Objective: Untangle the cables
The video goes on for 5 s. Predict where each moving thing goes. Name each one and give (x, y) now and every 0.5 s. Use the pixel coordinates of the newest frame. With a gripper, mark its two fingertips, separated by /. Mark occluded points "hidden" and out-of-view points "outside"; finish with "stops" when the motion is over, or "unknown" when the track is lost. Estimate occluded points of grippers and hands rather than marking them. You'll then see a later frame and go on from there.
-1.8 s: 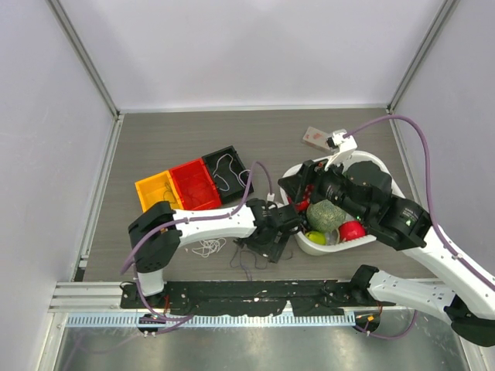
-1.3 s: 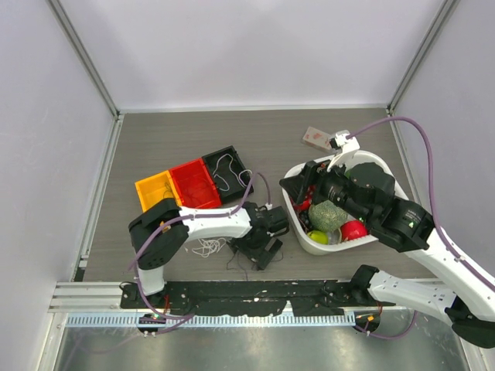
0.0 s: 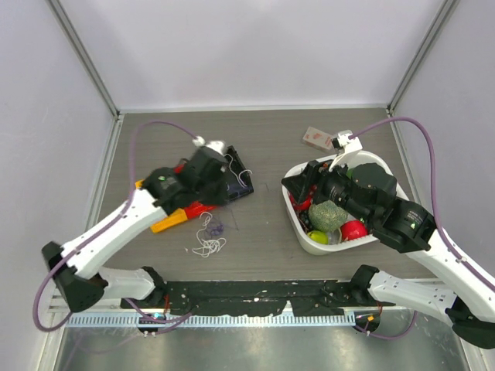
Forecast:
thin black cable: (224, 207) (165, 201) (165, 204) (163, 202) stops
white cable: (207, 239) (207, 239) (207, 239) (207, 239) (207, 239) (207, 239) (207, 239) (209, 240) (220, 236) (235, 223) (239, 221)
white cable: (209, 246) (209, 246) (209, 246) (209, 246) (209, 246) (209, 246) (209, 246) (211, 246) (220, 240) (233, 228) (235, 226)
robot's left gripper: (227, 198)/(227, 198) (158, 184)/(158, 184) (156, 197)/(156, 197) (149, 190)/(149, 190) (149, 197)/(161, 187) (187, 214)/(198, 206) (209, 250)/(221, 248) (208, 248)/(216, 247) (227, 236)/(227, 236) (236, 227)/(236, 227) (240, 225)/(240, 225)
robot's right gripper: (284, 180)/(304, 173) (282, 180)/(302, 173) (283, 179)/(304, 172) (283, 179)/(304, 172) (275, 182)/(295, 176) (250, 200)/(266, 193) (235, 220)/(249, 212) (240, 219)/(254, 211) (248, 214)/(263, 206) (242, 215)/(253, 203) (244, 215)/(250, 211)

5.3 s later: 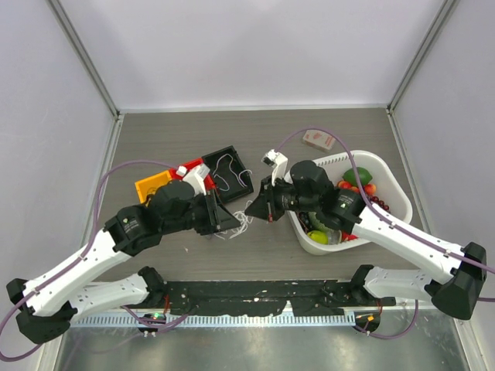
white cable: (241, 220) (241, 208) (241, 201) (241, 199) (233, 197) (227, 199) (240, 201) (263, 195) (265, 190) (263, 187) (278, 163)
white cable: (237, 226) (240, 212) (242, 204) (242, 201) (224, 203) (202, 214) (207, 228) (256, 222) (260, 221) (256, 225) (249, 234)
robot's left gripper: (234, 223)/(239, 222) (221, 223)/(234, 220) (236, 218)/(241, 218) (240, 213)/(249, 213) (235, 209)/(235, 209) (198, 223)/(198, 223) (205, 225)/(205, 225) (200, 247)/(221, 238) (232, 239)/(250, 237) (249, 228)/(258, 228) (243, 240)/(244, 239)
robot's right gripper: (247, 211)/(247, 211) (244, 197)/(244, 197) (243, 192)/(243, 191) (241, 190)/(241, 190) (241, 189)/(241, 189) (272, 174)/(272, 174) (282, 172)/(282, 172) (276, 166)/(276, 166) (277, 163)/(277, 162) (276, 161)/(277, 161) (292, 117)/(293, 117)

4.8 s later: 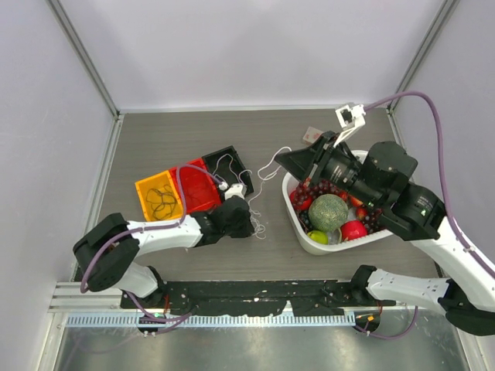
white cable: (263, 185) (293, 141) (241, 156) (225, 159) (224, 169) stops
white cable: (256, 226) (242, 241) (233, 243) (228, 246) (228, 243) (225, 229) (221, 213) (217, 197) (220, 184) (226, 177) (227, 178)
robot's left gripper: (251, 229)/(253, 229) (235, 244)/(235, 244) (226, 244)/(227, 244) (223, 252)/(223, 252) (223, 250)/(224, 250) (216, 240)/(217, 240) (209, 235)/(209, 235) (205, 209)/(205, 208) (212, 172)/(213, 172) (201, 181)/(219, 171) (196, 233)/(214, 226)
robot's right gripper: (277, 156)/(278, 155) (312, 87)/(312, 87) (256, 110)/(257, 110) (229, 119)/(229, 119) (225, 143)/(225, 143) (223, 168)/(224, 168) (214, 164)/(231, 158) (246, 183)/(265, 176) (272, 184)/(291, 178) (276, 182)/(296, 177) (266, 188)/(285, 182)

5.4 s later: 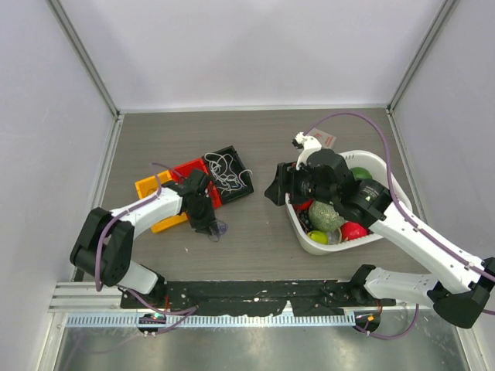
thin purple cable: (217, 230) (234, 239) (239, 232) (242, 228) (244, 227) (238, 198) (235, 185) (232, 177) (231, 174) (235, 175) (249, 182)
robot's left gripper: (212, 233)/(217, 231) (226, 235)/(226, 235) (232, 226)/(232, 226) (231, 226)/(231, 226) (217, 224)/(231, 220) (228, 219)/(234, 214) (229, 200)/(236, 201) (235, 196)/(246, 199) (240, 188)/(241, 188) (210, 200)/(210, 200) (184, 201)/(184, 201)
robot's right gripper: (266, 193)/(284, 189) (254, 211)/(268, 205) (241, 227)/(249, 219) (245, 231)/(246, 231) (246, 222)/(246, 221) (240, 190)/(240, 190) (239, 179)/(239, 179) (236, 172)/(236, 172) (235, 169)/(235, 170) (253, 165)/(254, 165) (275, 175)/(276, 175)

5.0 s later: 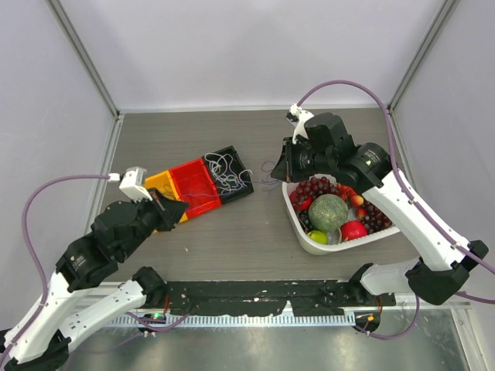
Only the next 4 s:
thin purple cable: (251, 182) (235, 184) (199, 188) (176, 197) (168, 203) (165, 204) stops
robot's left gripper: (188, 202)/(188, 202) (183, 187)/(183, 187) (183, 194)/(183, 194) (159, 208)/(159, 208) (162, 206)/(162, 206) (148, 193)/(148, 193) (155, 192)/(155, 192) (143, 190)/(163, 176) (173, 166)/(192, 147)
robot's right gripper: (273, 175)/(274, 175) (255, 176)/(256, 175) (206, 181)/(207, 181) (157, 195)/(158, 195) (167, 199)/(179, 197) (203, 160)/(220, 159) (251, 174)/(270, 168) (282, 180)/(304, 176) (338, 150)/(372, 150)

